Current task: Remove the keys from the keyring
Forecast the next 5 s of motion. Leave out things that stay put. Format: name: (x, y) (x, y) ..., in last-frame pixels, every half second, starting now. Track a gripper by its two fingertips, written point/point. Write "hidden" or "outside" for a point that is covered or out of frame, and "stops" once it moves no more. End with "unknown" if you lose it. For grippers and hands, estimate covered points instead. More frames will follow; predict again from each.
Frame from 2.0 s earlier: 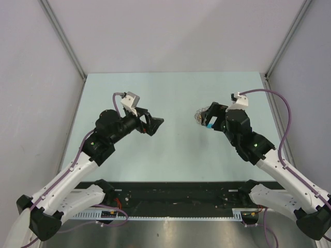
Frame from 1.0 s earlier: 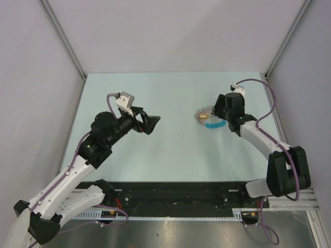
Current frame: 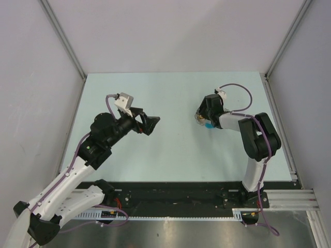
metal keyring plate with blue handle: (211, 117) (211, 117) (211, 117) (211, 117) (203, 118) (192, 136) (183, 142) (180, 143) (182, 141) (182, 131) (181, 128)
yellow-tagged key: (203, 117) hidden hidden hidden hidden hidden hidden hidden (186, 150) (185, 141) (183, 139)
robot's left gripper: (143, 109)/(159, 117) (143, 109)/(159, 116) (143, 110)/(159, 117) (143, 110)/(158, 117) (138, 112)/(154, 115) (142, 126)/(153, 122) (162, 136)/(172, 133) (173, 138)/(175, 137) (178, 135)/(178, 135) (177, 124)/(177, 124) (175, 120)/(175, 120)
robot's right gripper: (199, 110)/(206, 114) (193, 113)/(200, 115) (197, 111)/(203, 110) (199, 111)/(200, 111) (190, 115)/(190, 115) (177, 133)/(177, 133) (171, 143)/(171, 143) (168, 147)/(168, 147) (177, 134)/(186, 126) (197, 133)/(201, 130) (192, 130)/(192, 129)

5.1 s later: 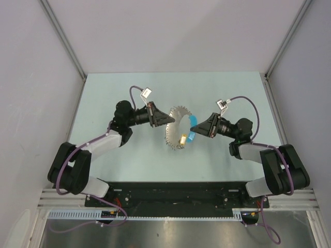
metal keyring plate with blue handle: (180, 128) (184, 113) (177, 115) (174, 115) (173, 109) (167, 102) (165, 101) (165, 101) (165, 101) (164, 102) (165, 112)
yellow-tagged key: (183, 139) hidden (173, 144) hidden hidden (176, 126) (173, 128) (167, 126) (169, 127) (172, 130) (178, 135)
robot's left gripper: (174, 120)/(174, 120) (161, 107)/(166, 116) (164, 116)/(167, 127) (171, 125)/(171, 126) (171, 118)/(171, 119) (166, 112)/(166, 112) (165, 112)/(165, 112) (165, 112)/(165, 112) (165, 112)/(165, 113) (164, 112)/(165, 113) (162, 121)/(164, 123)
robot's right gripper: (191, 128)/(191, 128) (195, 115)/(195, 115) (190, 114)/(190, 114) (187, 116)/(187, 116) (188, 122)/(190, 113) (170, 140)/(174, 126) (167, 132)/(170, 123) (167, 127)/(169, 123) (168, 126)/(168, 124) (174, 127)/(174, 127) (177, 131)/(177, 131)

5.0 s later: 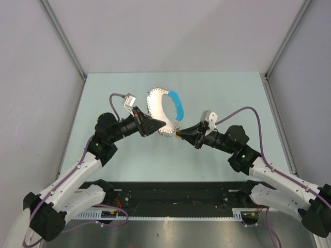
metal keyring plate with blue handle: (165, 111) (169, 130) (172, 146) (178, 158) (179, 149) (176, 150) (177, 152) (179, 158) (178, 161) (178, 158) (177, 156)
yellow-tagged key: (178, 135) (181, 137) (183, 144) (182, 146) (182, 147) (183, 148) (184, 150) (187, 152) hidden hidden (185, 140)
robot's left gripper: (163, 121)/(165, 122) (151, 127)/(158, 131) (161, 132)/(165, 140) (172, 136)/(174, 145) (173, 137)/(175, 146) (177, 137)/(178, 145) (179, 143)/(179, 144) (171, 139)/(172, 151) (174, 145)/(173, 156) (180, 145)/(177, 155) (180, 143)/(178, 154)
robot's right gripper: (177, 131)/(177, 131) (180, 131)/(180, 131) (180, 141)/(180, 141) (179, 142)/(179, 142) (179, 144)/(179, 144) (179, 144)/(179, 144) (180, 144)/(180, 144) (183, 150)/(183, 150) (183, 152)/(183, 152) (182, 145)/(182, 145) (181, 144)/(181, 144)

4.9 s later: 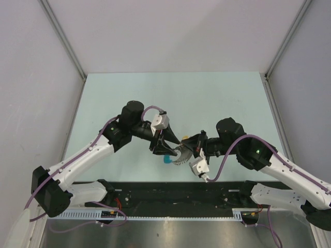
metal keyring plate with blue handle: (178, 156) (173, 157) (179, 161) (178, 160) (174, 159) (180, 164) (180, 162) (181, 161) (177, 158) stops
robot's left gripper: (180, 144)/(177, 154) (181, 144)/(179, 152) (181, 146)/(179, 151) (182, 148)/(179, 152) (181, 149)/(181, 150) (181, 149)/(180, 151) (182, 148)/(181, 151) (182, 149)/(182, 149) (183, 146)/(183, 146) (183, 145)/(183, 145) (184, 143)/(184, 143)

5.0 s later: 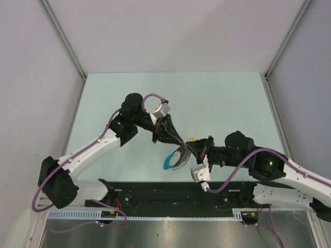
metal keyring plate with blue handle: (177, 159) (178, 151) (178, 155) (179, 159) (178, 162) (178, 163) (179, 167) (178, 166) (179, 167) (181, 166) (183, 166)
yellow-tagged key: (191, 140) (191, 134) (190, 138) (190, 143) (190, 146) (189, 147) (188, 147) (188, 147) (189, 148) stops
robot's left gripper: (184, 143)/(184, 143) (183, 136)/(183, 136) (180, 141)/(180, 141) (179, 139)/(178, 145) (182, 142)/(180, 149) (183, 147)/(181, 152) (182, 150)/(181, 154) (183, 151)/(181, 155) (182, 153)/(182, 153) stops
robot's right gripper: (186, 144)/(186, 144) (187, 138)/(187, 138) (185, 141)/(185, 141) (184, 146)/(184, 146) (185, 149)/(185, 149) (184, 151)/(184, 151) (184, 151)/(184, 151) (184, 151)/(184, 151) (185, 151)/(185, 151) stops

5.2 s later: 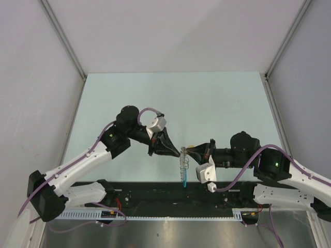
robot's left gripper: (180, 155)/(180, 155) (178, 150)/(176, 155) (180, 143)/(178, 150) (184, 148)/(181, 154) (184, 153)/(182, 155) (185, 157)/(183, 161) (188, 154)/(186, 158) (188, 154)/(186, 157) (187, 156)/(187, 156) (187, 153)/(187, 153) (186, 151)/(186, 151)

